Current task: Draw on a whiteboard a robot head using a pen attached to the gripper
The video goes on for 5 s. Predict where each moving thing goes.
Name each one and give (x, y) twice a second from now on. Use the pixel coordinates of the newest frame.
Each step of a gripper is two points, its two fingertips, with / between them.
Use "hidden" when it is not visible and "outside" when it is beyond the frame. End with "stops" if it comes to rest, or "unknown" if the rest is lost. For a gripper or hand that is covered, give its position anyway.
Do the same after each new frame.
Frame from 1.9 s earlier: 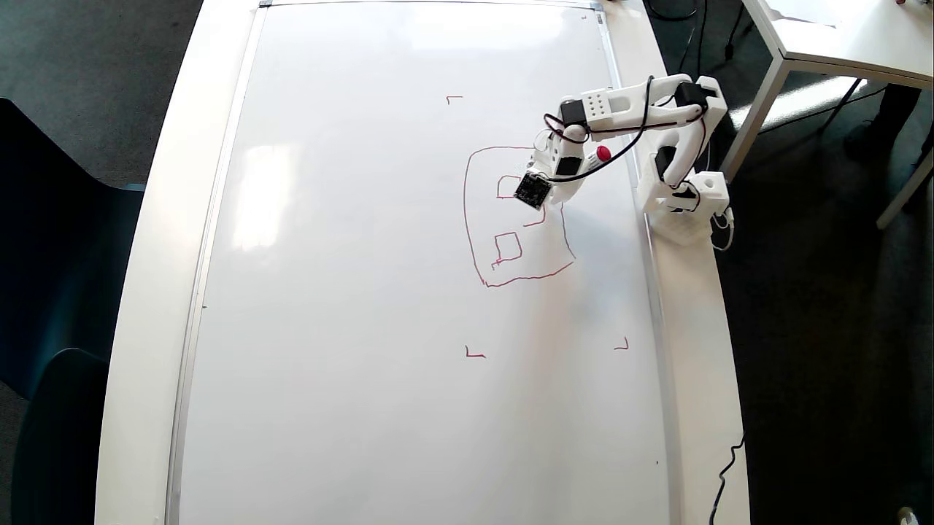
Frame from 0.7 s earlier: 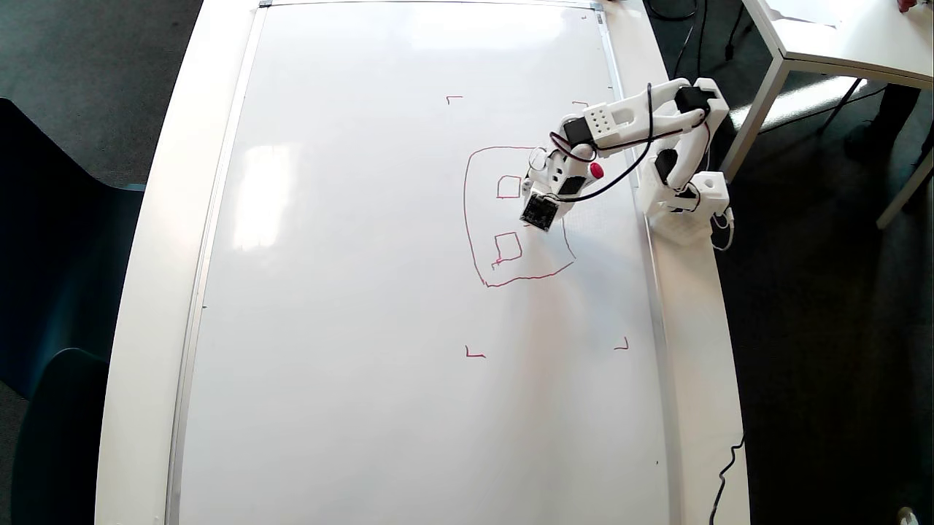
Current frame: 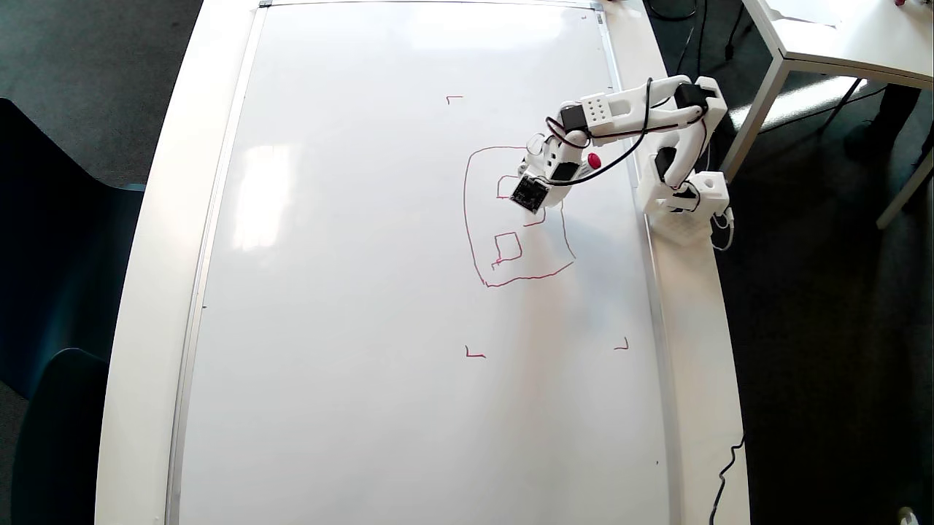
red whiteboard marker: (559, 182) (562, 182) (566, 194) (565, 195) (555, 179) (529, 182) (505, 191) (504, 196) stops
gripper: (522, 206)/(522, 206) (526, 207)/(526, 207) (529, 222)/(529, 222) (527, 232)/(527, 232) (517, 202)/(517, 202) (486, 205)/(486, 205) (456, 214)/(456, 214) (461, 220)/(461, 220) (466, 223)/(466, 223) stops

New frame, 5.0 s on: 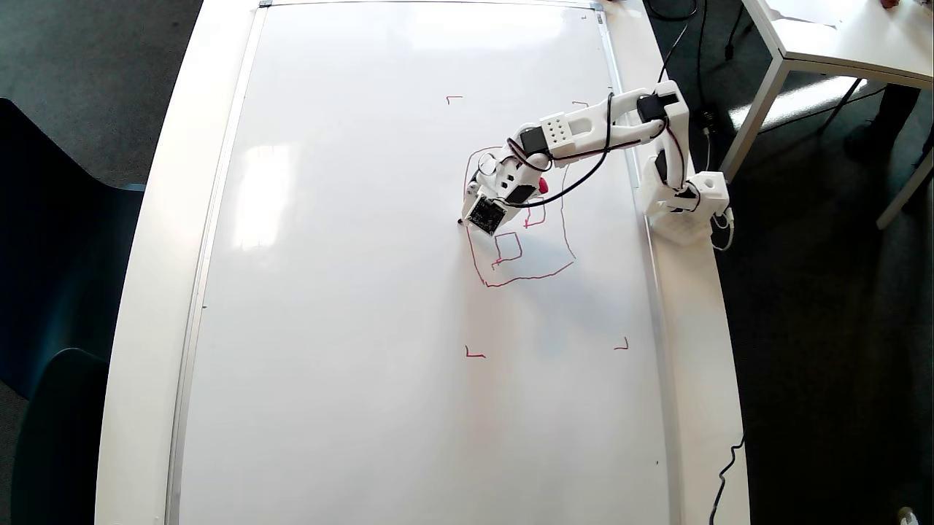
red whiteboard marker: (502, 203) (494, 205) (489, 212) (484, 215) (480, 208) (480, 198) (487, 197) (492, 207) (494, 205) (508, 189) (560, 181)
gripper: (464, 229)/(464, 229) (450, 230)/(450, 230) (447, 237)/(447, 237) (437, 242)/(437, 242) (433, 226)/(433, 226) (442, 222)/(442, 222) (452, 221)/(452, 221) (456, 235)/(456, 235) (453, 231)/(453, 231) (455, 211)/(455, 211) (514, 206)/(514, 206)

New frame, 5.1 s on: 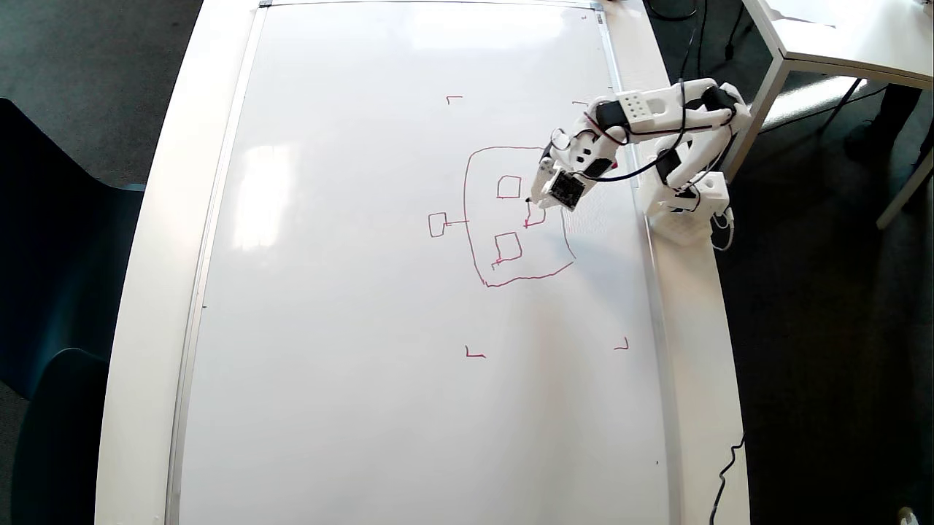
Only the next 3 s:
red whiteboard marker: (572, 179) (569, 166) (571, 147) (598, 109) (628, 74) (688, 65) (709, 67)
gripper: (527, 205)/(527, 205) (533, 177)/(533, 177) (522, 148)/(522, 148) (548, 111)/(548, 111) (643, 53)/(643, 53) (731, 50)/(731, 50) (756, 59)/(756, 59)

